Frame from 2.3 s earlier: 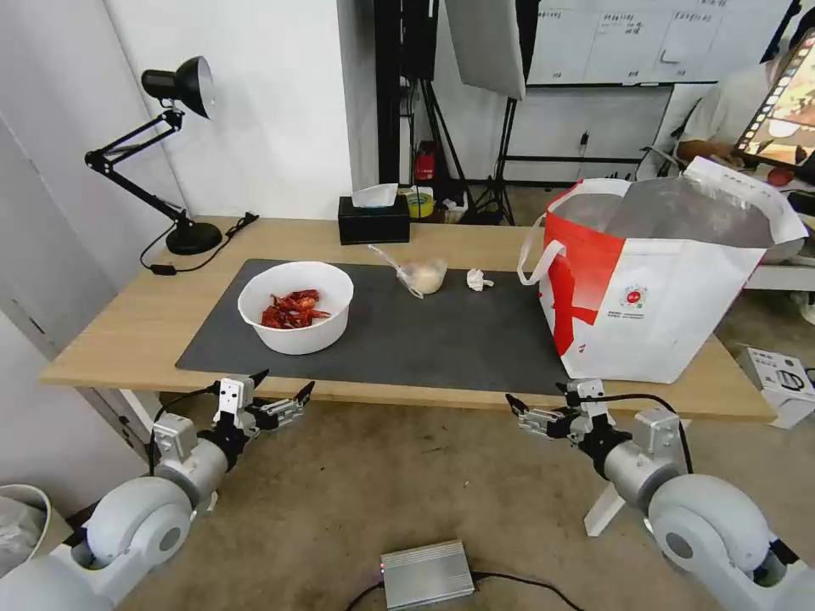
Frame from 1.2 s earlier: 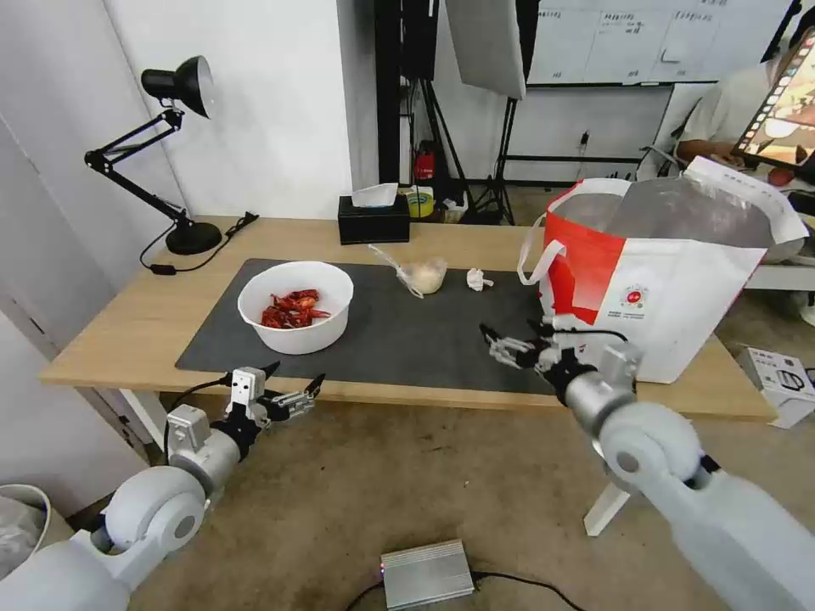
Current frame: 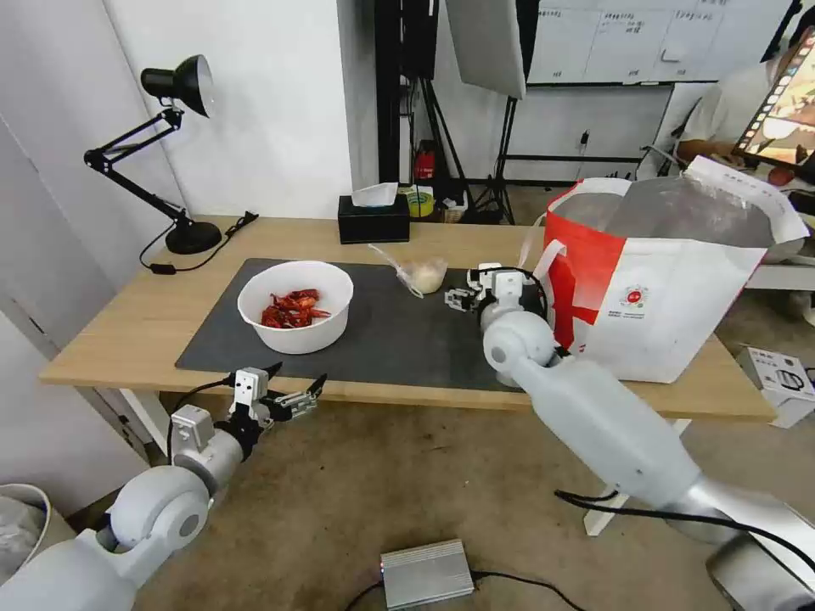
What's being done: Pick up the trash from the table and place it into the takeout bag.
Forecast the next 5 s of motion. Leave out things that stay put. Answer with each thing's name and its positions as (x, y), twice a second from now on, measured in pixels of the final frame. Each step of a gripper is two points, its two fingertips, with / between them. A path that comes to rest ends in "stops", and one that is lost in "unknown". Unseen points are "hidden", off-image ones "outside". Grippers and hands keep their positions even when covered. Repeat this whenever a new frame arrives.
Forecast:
robot's right gripper: (498, 286)/(452, 288) (502, 272)/(457, 275) (505, 268)/(460, 268) (506, 266)/(462, 265) (509, 268)/(466, 268) (509, 272)/(467, 271) (502, 274)/(472, 274) (489, 276)/(481, 276) (484, 275)/(484, 275) (482, 272)/(482, 272) (484, 281)/(484, 281)

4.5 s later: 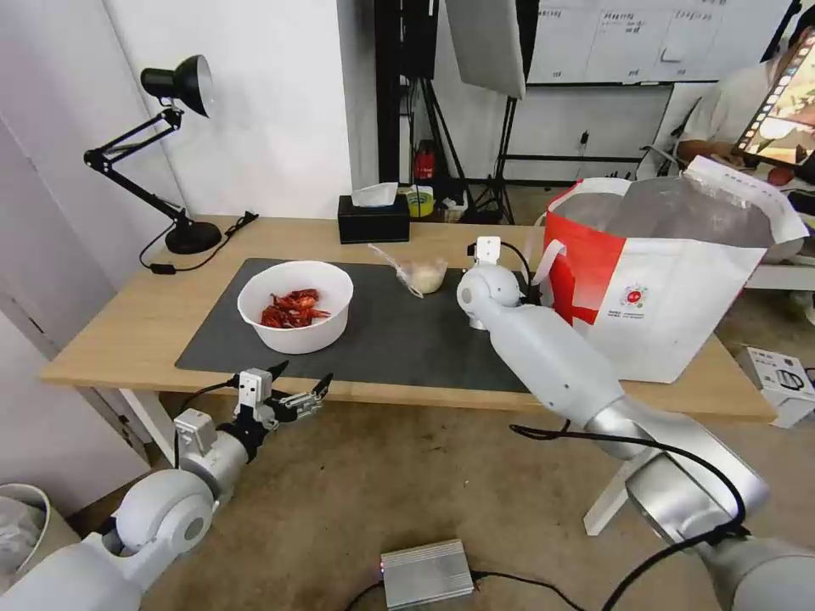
crumpled white tissue: hidden hidden hidden hidden hidden (536, 196) (598, 181) (624, 189) (629, 196) hidden hidden
robot's right gripper: (482, 272)/(482, 272) (484, 281)/(484, 281) (480, 271)/(480, 271) (494, 264)/(494, 264) (494, 239)/(494, 239) (531, 193)/(531, 193) (600, 182)/(600, 182) (626, 191)/(626, 191) (634, 199)/(620, 197) (648, 204)/(599, 195) (582, 190)/(521, 197)

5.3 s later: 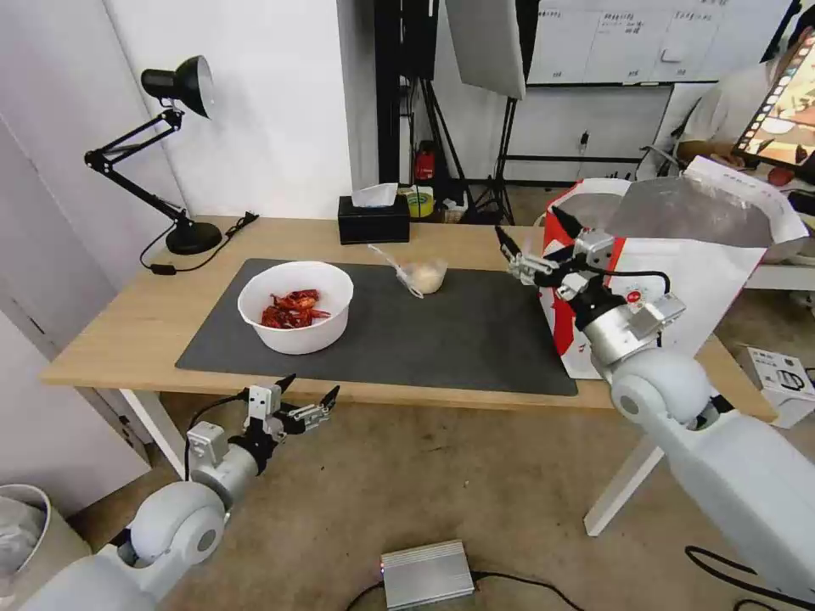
robot's right gripper: (553, 210)/(498, 229) (536, 264)/(490, 286) (539, 275)/(492, 294) (533, 292)/(487, 307) (539, 320)/(490, 333) (547, 351)/(495, 363) (554, 361)/(501, 372) (537, 343)/(487, 356) (510, 298)/(464, 312) (474, 262)/(431, 271) (461, 251)/(419, 257)

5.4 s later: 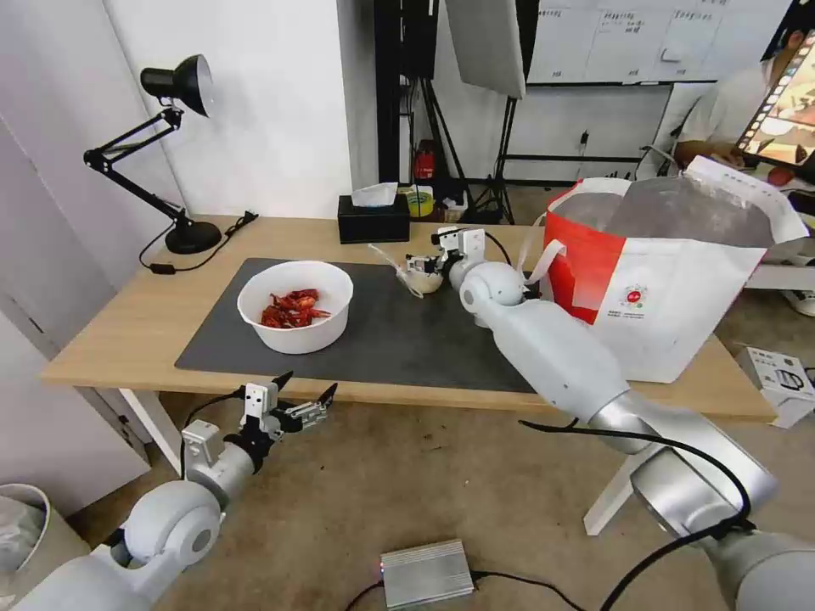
small translucent plastic bag: (420, 275) (419, 275) (418, 275) (422, 275) (430, 276) (439, 281) (448, 291) (464, 287) (486, 273) (527, 211) (580, 182)
robot's right gripper: (448, 252)/(408, 258) (443, 265)/(404, 271) (445, 272)/(406, 278) (440, 275)/(421, 278) (438, 276)/(438, 276) (446, 283)/(446, 283) (455, 287)/(455, 287) (474, 315)/(474, 316) (492, 298)/(491, 298) (532, 220)/(532, 220) (590, 182)/(590, 182)

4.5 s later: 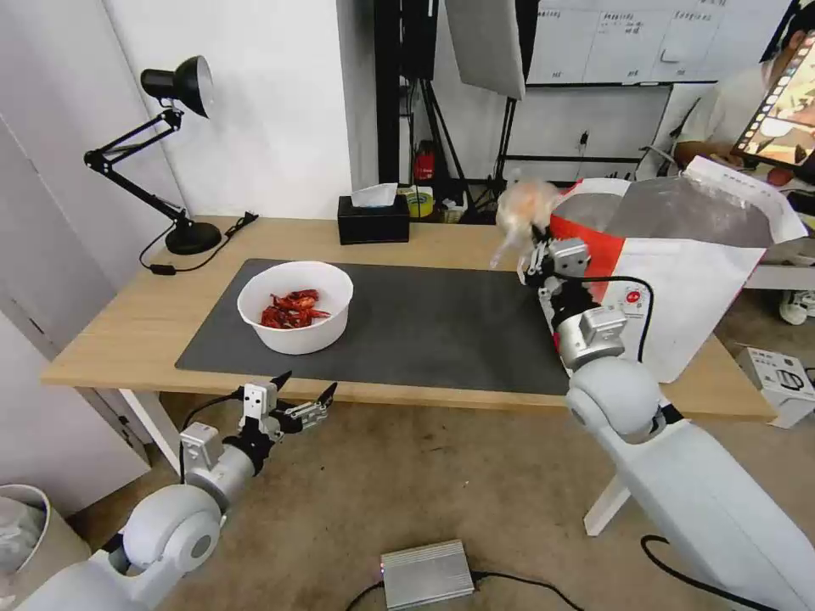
small translucent plastic bag: (527, 211) (580, 182) (608, 175) (621, 183) (633, 191) (613, 217) (588, 223) hidden hidden hidden hidden
robot's right gripper: (532, 220)/(532, 220) (590, 182)/(590, 182) (636, 175)/(636, 175) (642, 195)/(641, 195) (640, 201)/(637, 201) (658, 205)/(620, 198) (684, 213)/(614, 199) (685, 222)/(617, 204) (666, 193)/(597, 182) (583, 224)/(519, 240) (543, 308)/(489, 330)

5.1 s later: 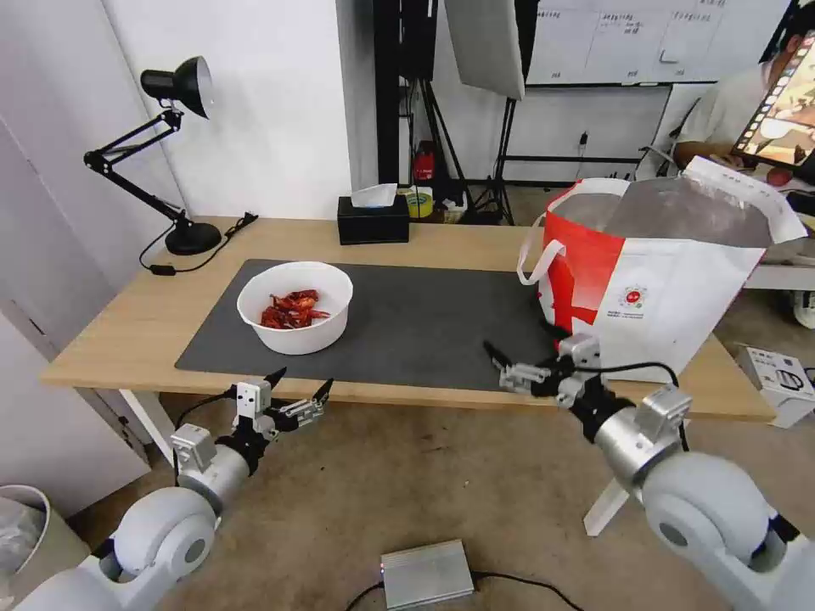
robot's left gripper: (283, 371)/(332, 381) (282, 371)/(331, 381) (280, 371)/(329, 382) (279, 369)/(327, 379) (279, 367)/(327, 377) (246, 349)/(295, 350) (228, 341)/(278, 330) (212, 329)/(263, 315) (206, 330)/(257, 315) (215, 330)/(264, 314) (228, 328)/(275, 312)
robot's right gripper: (539, 333)/(485, 355) (542, 371)/(488, 391) (548, 383)/(493, 399) (556, 384)/(499, 400) stops

